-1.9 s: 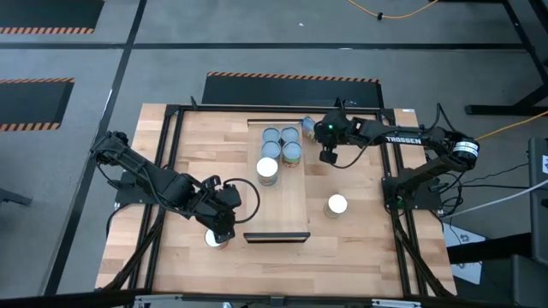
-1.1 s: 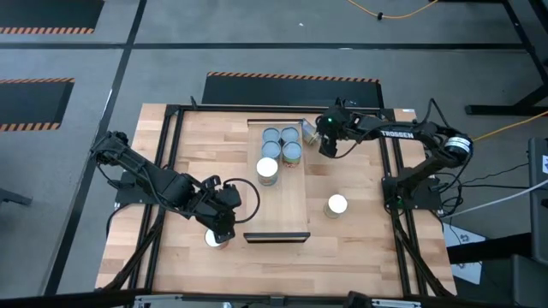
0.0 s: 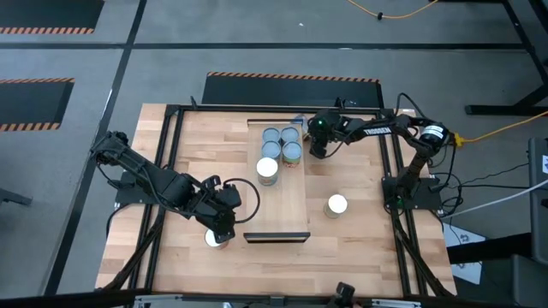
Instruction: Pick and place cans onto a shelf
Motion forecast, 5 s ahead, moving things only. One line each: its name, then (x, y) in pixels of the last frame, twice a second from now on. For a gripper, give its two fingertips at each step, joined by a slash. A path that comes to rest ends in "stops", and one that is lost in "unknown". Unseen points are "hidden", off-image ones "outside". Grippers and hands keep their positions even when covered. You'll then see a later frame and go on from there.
blue-labelled can: (307, 128) (306, 127) (305, 127) (304, 127) (312, 136) (327, 151) (342, 166) (336, 187) (317, 188) (303, 188) (300, 192)
robot's left gripper: (234, 209)/(235, 213) (234, 209)/(235, 213) (234, 209)/(235, 213) (234, 209)/(235, 213) (234, 209)/(235, 213) (234, 209)/(235, 213) (235, 209)/(236, 213) (238, 201)/(239, 205) (242, 201)/(243, 205) stops
robot's right gripper: (313, 138)/(316, 133) (311, 137)/(314, 133) (312, 135)/(313, 133) (312, 133)/(312, 133) (321, 133)/(321, 133) (349, 146)/(350, 146) (360, 171)/(361, 171) (357, 195)/(357, 195) (338, 197)/(339, 197) (317, 197)/(318, 197) (316, 199)/(317, 199)

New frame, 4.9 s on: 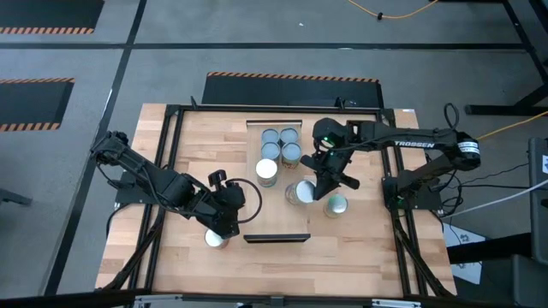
blue-labelled can: (301, 192) (300, 191) (300, 191) (299, 198) (299, 198) (299, 198) (299, 198) (298, 198) (293, 191) (288, 183) (287, 182)
robot's right gripper: (316, 199)/(317, 199) (315, 198)/(315, 198) (314, 198)/(315, 198) (312, 196)/(315, 198) (319, 198)/(322, 199) (337, 197)/(337, 194) (328, 221)/(328, 217) (310, 222)/(310, 218) (302, 206)/(303, 202) (299, 186)/(300, 182) (302, 211)/(302, 207)

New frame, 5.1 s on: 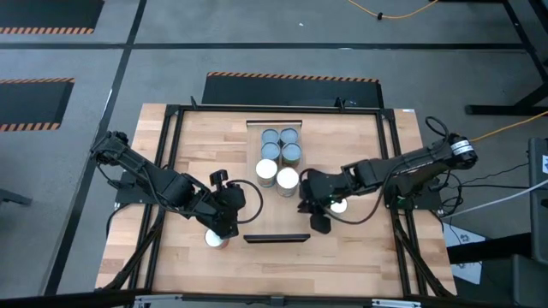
robot's left gripper: (243, 201)/(244, 205) (243, 201)/(244, 205) (243, 201)/(244, 205) (244, 201)/(245, 205) (246, 201)/(248, 207) (229, 212)/(230, 221) (213, 219)/(214, 228) (212, 222)/(213, 231) (212, 224)/(213, 230) (213, 227)/(213, 227) (214, 229)/(214, 229)
robot's right gripper: (300, 212)/(299, 209) (291, 204)/(291, 200) (290, 190)/(291, 186) (315, 185)/(316, 181) (340, 179)/(341, 175) stops

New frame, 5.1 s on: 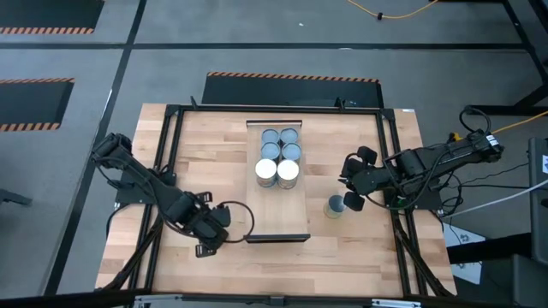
orange-labelled can: (218, 238) (227, 231) (246, 215) (265, 200) (262, 199) (260, 197) (259, 196) (259, 195) (264, 193) stops
robot's left gripper: (214, 228)/(214, 228) (216, 222)/(216, 222) (239, 187)/(239, 187) (255, 187)/(255, 187) (256, 182)/(257, 183) (256, 177)/(257, 178) (229, 192)/(229, 192) (241, 203)/(241, 203) (253, 200)/(253, 200) (252, 201)/(252, 201) (252, 204)/(252, 205)

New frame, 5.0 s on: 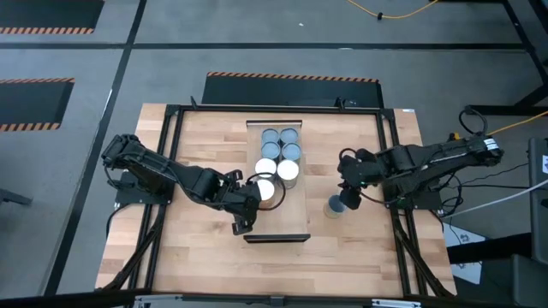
yellow-green-labelled can: (336, 206) (336, 206) (336, 206) (335, 206) (335, 206) (333, 206) (330, 205) (329, 207) (328, 207) (309, 199) (295, 196)
robot's left gripper: (252, 204)/(252, 205) (252, 204)/(252, 204) (252, 204)/(252, 204) (252, 204)/(252, 205) (252, 204)/(252, 205) (252, 204)/(252, 205) (252, 204)/(252, 205) (245, 205)/(245, 205) (219, 195)/(219, 195) (222, 203)/(222, 203) (222, 205)/(222, 205)
robot's right gripper: (339, 186)/(342, 179) (336, 195)/(338, 187) (336, 196)/(337, 189) (336, 197)/(336, 191) (335, 198)/(336, 192) (335, 197)/(336, 196) (333, 195)/(333, 195) (334, 194)/(334, 194) (339, 192)/(339, 192) (318, 182)/(318, 182) (303, 182)/(303, 182)

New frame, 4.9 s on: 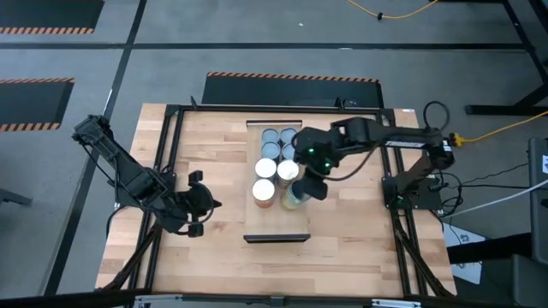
robot's left gripper: (222, 205)/(222, 205) (222, 205)/(222, 205) (222, 205)/(222, 205) (222, 205)/(222, 205) (222, 205)/(222, 206) (231, 199)/(231, 200) (249, 196)/(249, 196) (253, 194)/(253, 194) (256, 196)/(256, 196) (244, 194)/(244, 194) (209, 161)/(209, 162)
robot's right gripper: (304, 182)/(304, 181) (301, 183)/(301, 182) (300, 184)/(301, 181) (312, 172)/(312, 169) (327, 186)/(328, 183) (316, 195)/(317, 192) (306, 196)/(306, 193) (300, 189)/(301, 185) (297, 188)/(298, 184) (314, 178)/(315, 175) (356, 157)/(355, 153)

